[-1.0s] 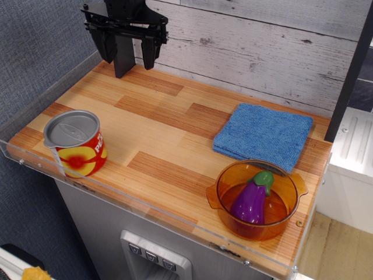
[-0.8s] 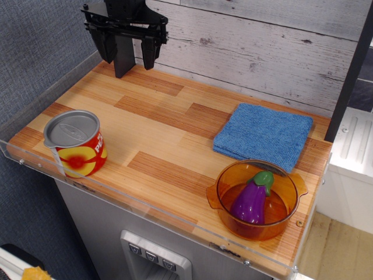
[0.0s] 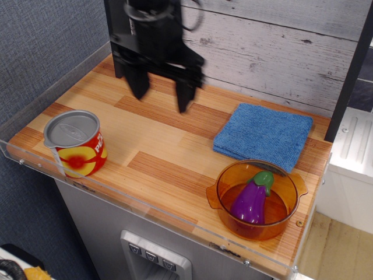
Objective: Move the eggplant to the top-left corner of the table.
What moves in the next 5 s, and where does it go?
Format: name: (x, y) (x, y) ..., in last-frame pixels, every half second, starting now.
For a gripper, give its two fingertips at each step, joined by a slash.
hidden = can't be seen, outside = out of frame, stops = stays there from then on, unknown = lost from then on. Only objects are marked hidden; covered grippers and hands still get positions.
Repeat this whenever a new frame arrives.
purple toy eggplant: (252, 201) (252, 201) (252, 201) (252, 201) (252, 201) (248, 201) (242, 202) (225, 156) (191, 80) (165, 72) (149, 84)
orange transparent pot: (256, 199) (256, 199) (256, 199) (256, 199) (256, 199) (254, 200) (249, 200) (244, 198) stops
black robot gripper: (139, 98)/(182, 111) (175, 139)/(219, 162) (206, 169)/(249, 195) (224, 182)/(269, 207) (233, 193)/(275, 218) (230, 198)/(268, 221) (228, 197)/(261, 218) (210, 151)/(245, 167) (175, 82)/(209, 90) (151, 74)/(180, 80) (135, 85)/(164, 90)

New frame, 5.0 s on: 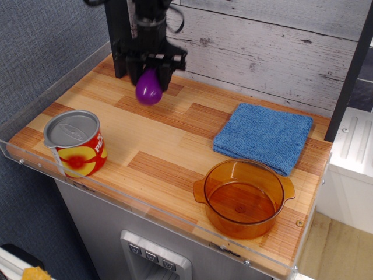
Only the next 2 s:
purple toy eggplant: (149, 84) (141, 93) (136, 101) stops
black robot gripper: (135, 85)/(164, 90) (126, 93)/(156, 97) (118, 101)/(152, 103) (118, 91)/(155, 94) (120, 72)/(160, 77)

